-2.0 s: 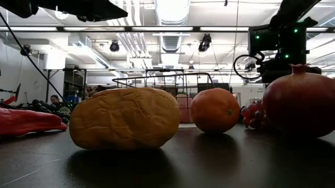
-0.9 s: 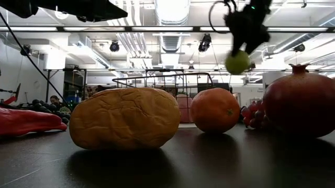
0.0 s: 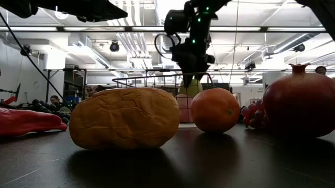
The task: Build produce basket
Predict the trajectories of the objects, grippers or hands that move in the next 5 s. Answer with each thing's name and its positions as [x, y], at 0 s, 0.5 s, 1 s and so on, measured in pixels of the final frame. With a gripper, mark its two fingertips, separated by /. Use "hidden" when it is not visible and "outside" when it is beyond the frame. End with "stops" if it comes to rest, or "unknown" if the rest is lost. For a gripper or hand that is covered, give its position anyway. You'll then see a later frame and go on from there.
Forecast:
long red pepper: [25, 122] [25, 122] [25, 122] [25, 122] [25, 122] [25, 123] [22, 122] [34, 111] [131, 30] [153, 56] hidden
left gripper: [127, 15]/[127, 13] [127, 16]/[127, 13] [128, 15]/[128, 13] [120, 26]/[117, 34] [104, 46]/[96, 65] [42, 113]/[46, 111] [40, 113]/[46, 112] [47, 114]/[51, 109] [142, 25]/[138, 23] [158, 57]/[153, 55] [162, 72]/[162, 69]
right gripper: [186, 88]/[197, 85] [187, 89]/[198, 86] [193, 63]/[202, 65] [201, 42]/[207, 40] [208, 31]/[213, 22] [208, 43]/[211, 38] [208, 43]/[211, 38] [209, 44]/[212, 40] [215, 53]/[214, 50] [219, 57]/[218, 54] [219, 56]/[217, 53]

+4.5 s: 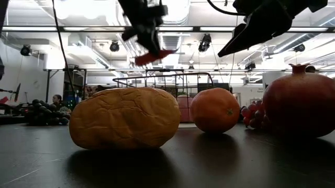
left gripper: [158, 56]/[153, 54] [162, 71]/[161, 68] [166, 87]/[169, 81] [172, 52]/[174, 49] [134, 56]/[136, 53] outside outside outside outside outside outside
right gripper: [219, 57]/[218, 54] [219, 56]/[217, 53] [218, 54]/[217, 52] [217, 53]/[216, 51] [216, 51]/[214, 49] [215, 51]/[214, 48] [216, 51]/[214, 49] [216, 51]/[214, 49] [213, 48]/[213, 44] [207, 39]/[210, 31] [201, 31]/[208, 19]

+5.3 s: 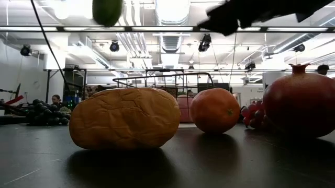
green cucumber: [107, 8] [128, 8] [148, 8] [163, 7] [166, 7] [171, 20] [174, 38] [171, 68] [170, 91] hidden hidden
right gripper: [197, 26]/[206, 11] [187, 19]/[194, 7] [177, 12]/[182, 3] [170, 7]/[174, 0] [170, 7]/[173, 1] [171, 18]/[173, 14] [170, 35]/[173, 33] [167, 67]/[171, 66] [166, 91]/[171, 91] [167, 86]/[175, 85] [177, 58]/[186, 58]

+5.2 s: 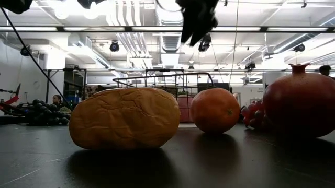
left gripper: outside outside outside outside [189, 42]/[192, 38] [191, 50]/[197, 45] [195, 64]/[206, 56] [196, 87]/[213, 75] [201, 108]/[222, 90] [205, 109]/[222, 91] [206, 101]/[220, 86]
right gripper: [183, 42]/[192, 46] [204, 27]/[206, 30] [222, 39]/[235, 34] [218, 34]/[221, 37] [225, 20]/[225, 18] [228, 15]/[227, 11] [229, 16]/[228, 13] [230, 19]/[229, 16] [231, 24]/[230, 20] stops

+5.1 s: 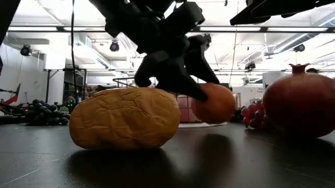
orange: [213, 103] [185, 110] [183, 110] [183, 110] [183, 110] [183, 110] [182, 110] [181, 110] [192, 64] [199, 22] [193, 3]
left gripper: [206, 99]/[219, 85] [198, 86]/[200, 77] [185, 95]/[188, 92] [183, 97]/[186, 94] [185, 96]/[188, 94] [185, 103]/[188, 97] [183, 114]/[186, 103] [182, 116]/[184, 105] [196, 64]/[194, 58] [205, 17]/[199, 17] [194, 0]/[188, 2]
right gripper: [232, 25]/[230, 21] [231, 18]/[230, 14] [232, 20]/[230, 16] [233, 24]/[231, 20] [233, 26]/[232, 22] [233, 26]/[232, 22] [233, 25]/[231, 21] [233, 25]/[231, 21] [226, 15]/[226, 10] [217, 5]/[220, 1] [203, 1]/[208, 0]

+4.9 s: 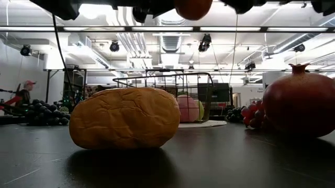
orange: [193, 3] [193, 3] [192, 3] [183, 30] [168, 71] [154, 83] [146, 87] hidden hidden hidden hidden
left gripper: [194, 0]/[188, 2] [194, 0]/[188, 2] [187, 0]/[181, 5] outside [126, 0]/[118, 0] [124, 0]/[116, 0] [123, 0]/[115, 0] [123, 0]/[115, 0] [123, 0]/[115, 0] [125, 0]/[118, 3] [115, 46]/[103, 54]
right gripper: [205, 0]/[210, 0] [195, 3]/[199, 0] [194, 4]/[198, 0] [185, 29]/[182, 23] [163, 67]/[173, 66] [146, 76]/[161, 78] [138, 83]/[153, 85] [139, 88]/[155, 89] [149, 68]/[165, 69] [185, 29]/[192, 35] [222, 22]/[224, 25]

